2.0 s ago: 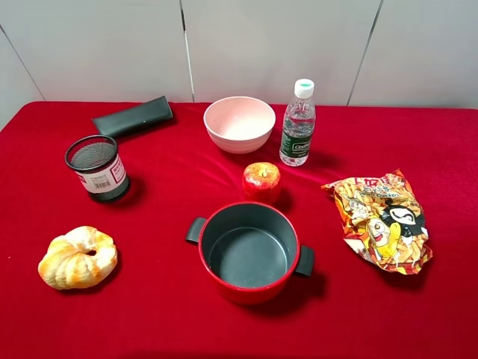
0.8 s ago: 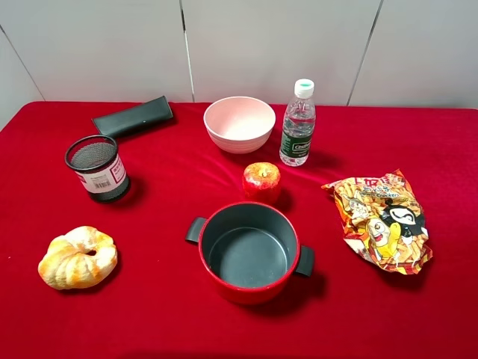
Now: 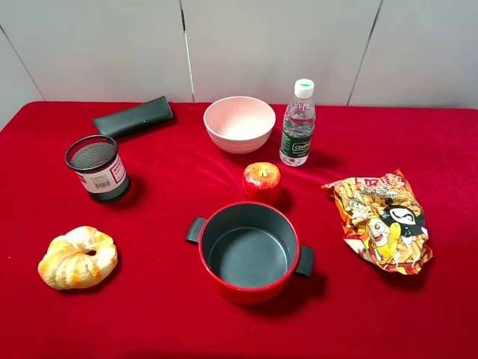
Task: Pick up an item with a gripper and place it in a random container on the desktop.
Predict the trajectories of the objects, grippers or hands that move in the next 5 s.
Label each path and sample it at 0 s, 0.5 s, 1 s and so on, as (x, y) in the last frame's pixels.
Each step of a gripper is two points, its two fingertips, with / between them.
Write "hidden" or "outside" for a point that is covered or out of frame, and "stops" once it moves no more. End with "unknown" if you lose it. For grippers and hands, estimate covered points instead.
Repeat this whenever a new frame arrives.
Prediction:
black robot gripper: outside (13, 169)/(0, 153) (69, 152)/(34, 135) (140, 143)/(96, 120) (207, 147)/(159, 120) (238, 172)/(191, 136) (250, 195)/(206, 156) (256, 206)/(216, 165) (267, 205)/(230, 166) (273, 203)/(240, 165) (274, 205)/(243, 168)

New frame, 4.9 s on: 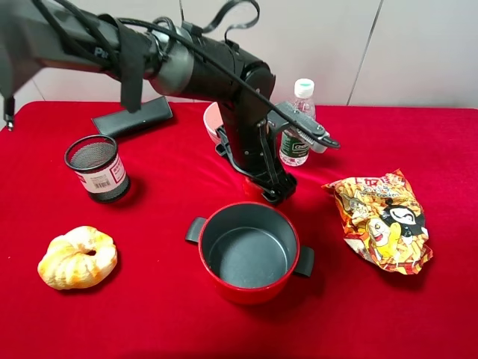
red apple: (261, 183) (261, 183) (261, 183) (261, 183) (265, 178) (262, 163) (257, 156) (253, 160) (251, 185) (251, 216) (250, 234)
black robot gripper: (274, 205)/(243, 168) (274, 205)/(246, 170) (273, 205)/(248, 172) (273, 204)/(248, 172) (277, 197)/(251, 166) (276, 182)/(249, 151) (273, 175)/(244, 143) (270, 180)/(241, 147) (269, 207)/(240, 172) (268, 239)/(240, 203) (268, 258)/(240, 221)

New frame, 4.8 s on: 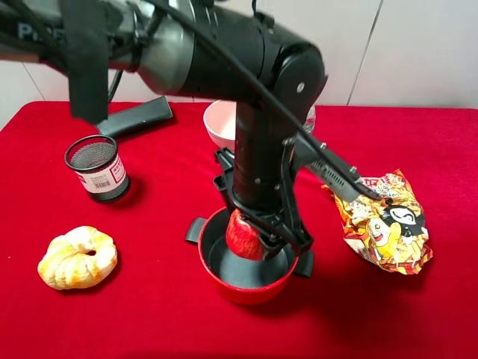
red apple: (249, 234) (251, 233) (253, 233) (254, 234) (250, 236) (237, 239) (234, 241) (239, 236) (242, 235) stops
black robot gripper: (267, 258)/(239, 221) (269, 257)/(240, 221) (270, 255)/(242, 220) (271, 256)/(241, 219) (275, 258)/(237, 215) (280, 258)/(230, 205) (279, 232)/(225, 177) (256, 165)/(189, 107) outside outside outside

